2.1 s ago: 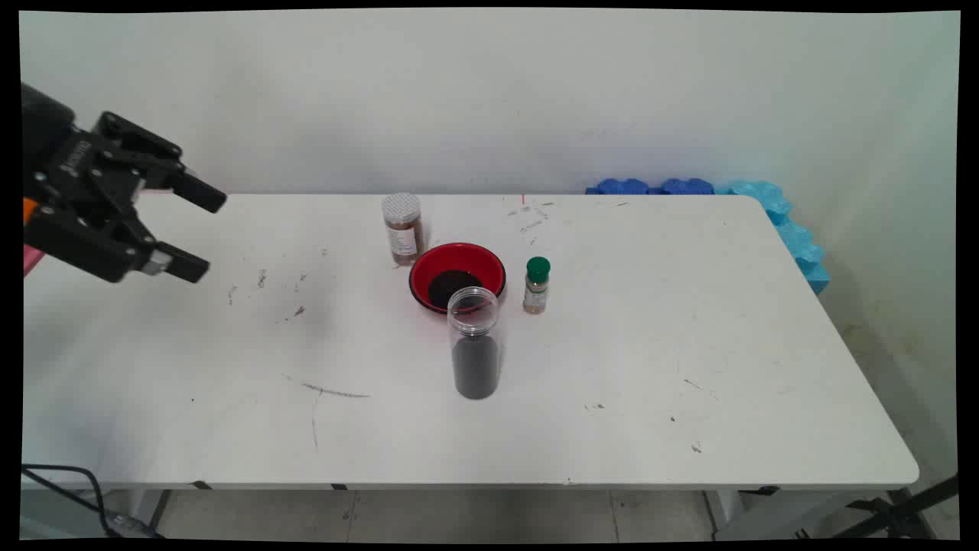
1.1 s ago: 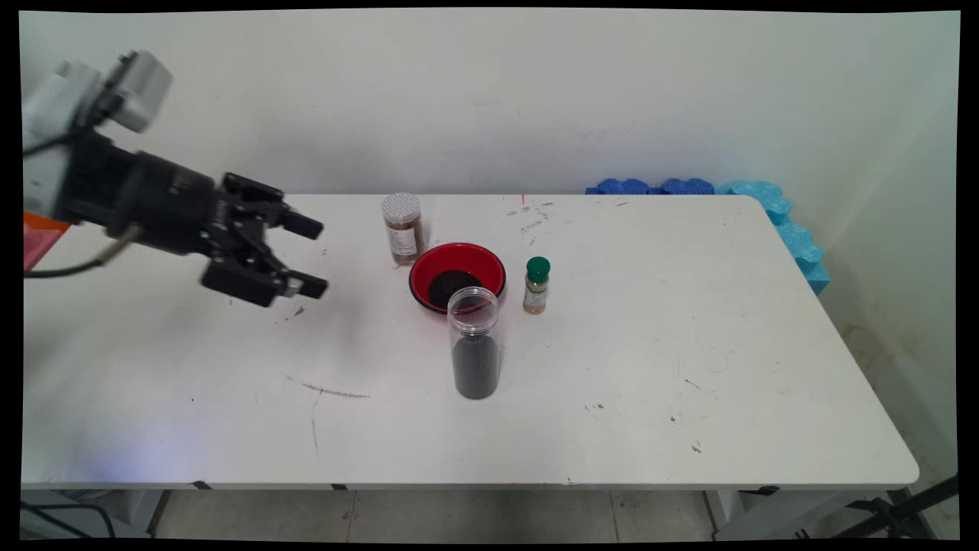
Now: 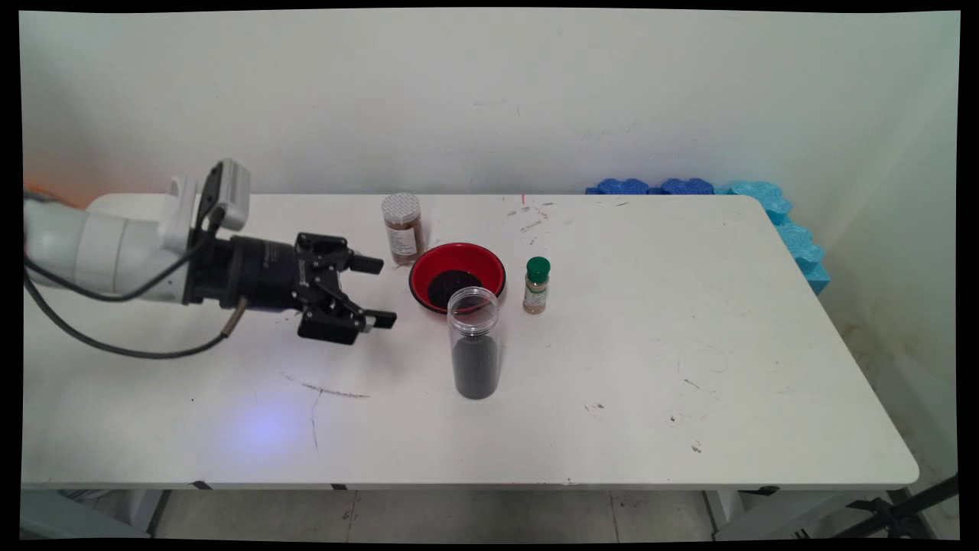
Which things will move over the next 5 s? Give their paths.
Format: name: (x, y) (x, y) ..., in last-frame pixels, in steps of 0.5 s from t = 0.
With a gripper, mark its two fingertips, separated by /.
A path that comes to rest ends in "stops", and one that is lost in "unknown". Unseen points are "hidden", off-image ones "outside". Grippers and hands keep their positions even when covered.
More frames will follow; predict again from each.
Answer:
black robot gripper: (382, 266)/(395, 320) (390, 290)/(404, 342) (407, 301)/(424, 348) (421, 308)/(439, 354) (429, 318)/(446, 364) (436, 328)/(453, 374) (443, 339)/(459, 385) (451, 336)/(468, 382) (461, 324)/(478, 372) (470, 321)/(487, 366) (476, 327)/(494, 366)

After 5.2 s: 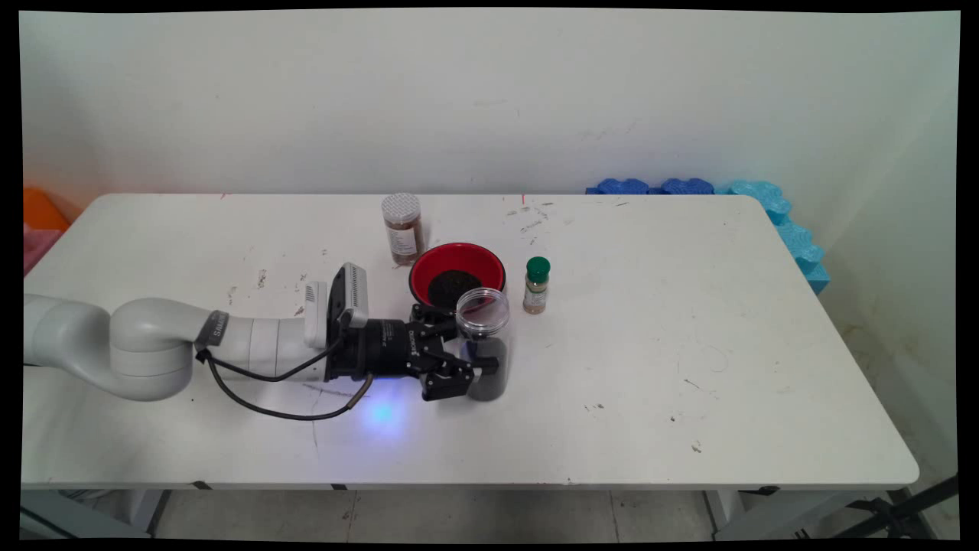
clear jar with dark contents: (483, 346) (485, 346) (487, 344) (488, 325) (489, 304) (488, 287) (485, 269) (482, 254) (478, 241) (476, 229) (481, 223)
black robot gripper: (479, 329)/(497, 366) (480, 329)/(499, 367) (482, 327)/(501, 365) (484, 308)/(503, 345) (485, 288)/(504, 323) (483, 273)/(504, 312) (487, 257)/(498, 299) (488, 242)/(494, 284) (484, 230)/(492, 270) (482, 218)/(490, 256) (487, 213)/(494, 250)

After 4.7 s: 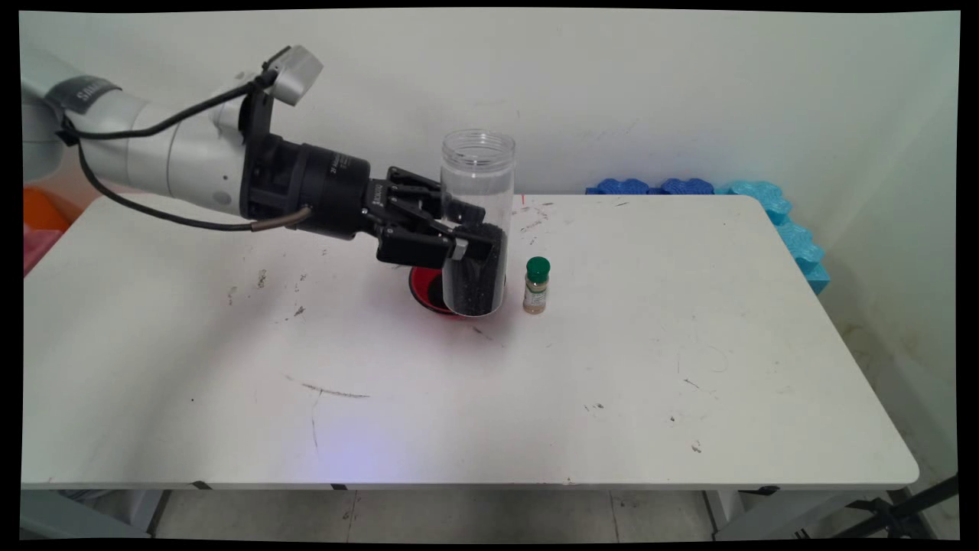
clear jar with dark contents: (477, 225) (482, 222) (484, 223) (485, 225) (476, 237) (461, 250) (446, 261) (438, 269) (435, 274) (432, 278) (429, 282)
black robot gripper: (483, 214)/(491, 253) (488, 213)/(496, 250) (490, 213)/(498, 251) (491, 215)/(499, 252) (481, 229)/(492, 259) (466, 246)/(476, 266) (454, 262)/(463, 273) (447, 274)/(455, 279) (444, 280)/(452, 282) (440, 286)/(449, 285) (434, 291)/(447, 287)

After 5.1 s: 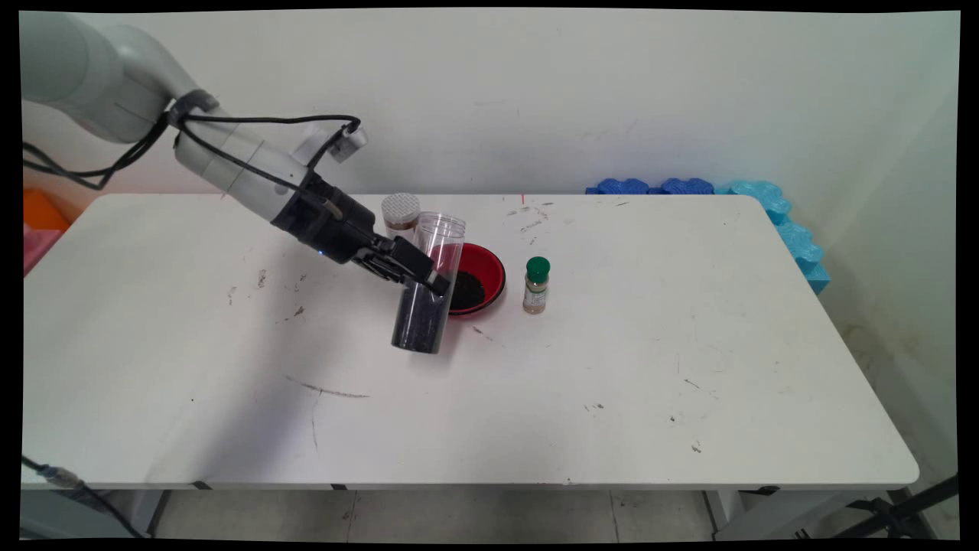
black robot gripper: (433, 292)/(447, 288) (428, 296)/(445, 292) (421, 301)/(444, 296) (418, 303)/(446, 298) (416, 305)/(448, 301) (412, 306)/(446, 302) (409, 305)/(445, 302) stops

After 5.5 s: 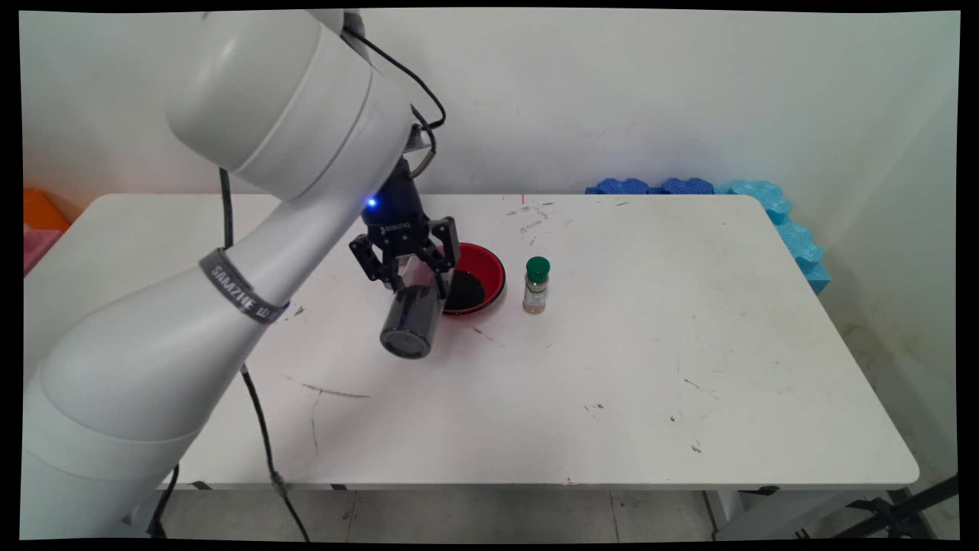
black robot gripper: (404, 298)/(445, 295) (409, 300)/(453, 297) (410, 300)/(456, 297) (408, 301)/(456, 300) (408, 300)/(456, 299) (410, 298)/(460, 297) (407, 299)/(458, 298) (404, 302)/(456, 300) (403, 303)/(455, 301) (407, 302)/(459, 299) (413, 298)/(465, 294)

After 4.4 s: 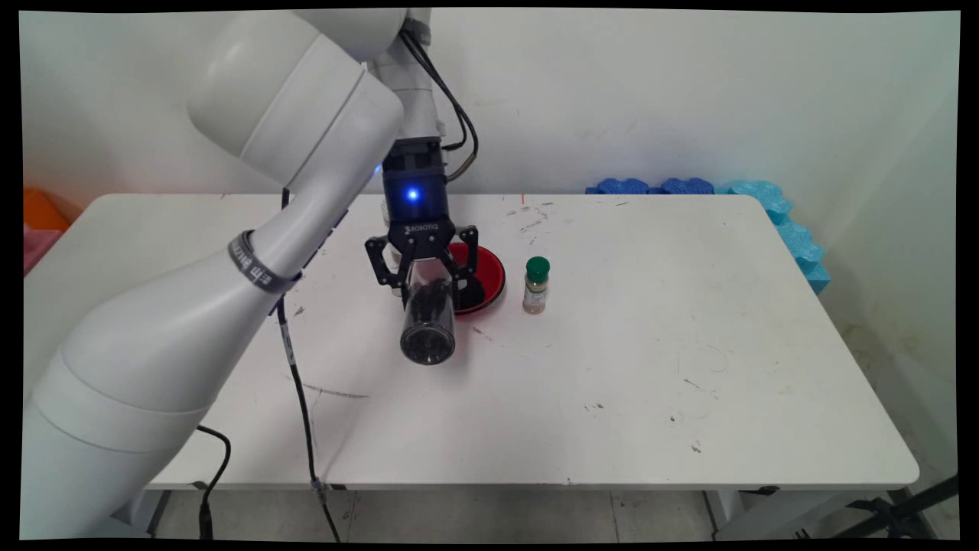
clear jar with dark contents: (428, 305) (435, 300) (442, 295) (446, 292) (446, 289) (444, 286) (442, 284) stops
black robot gripper: (405, 303)/(457, 300) (412, 299)/(464, 295) (419, 295)/(471, 290) (423, 292)/(475, 285) (422, 289)/(474, 283) (419, 286)/(471, 280) (418, 284)/(470, 278) stops

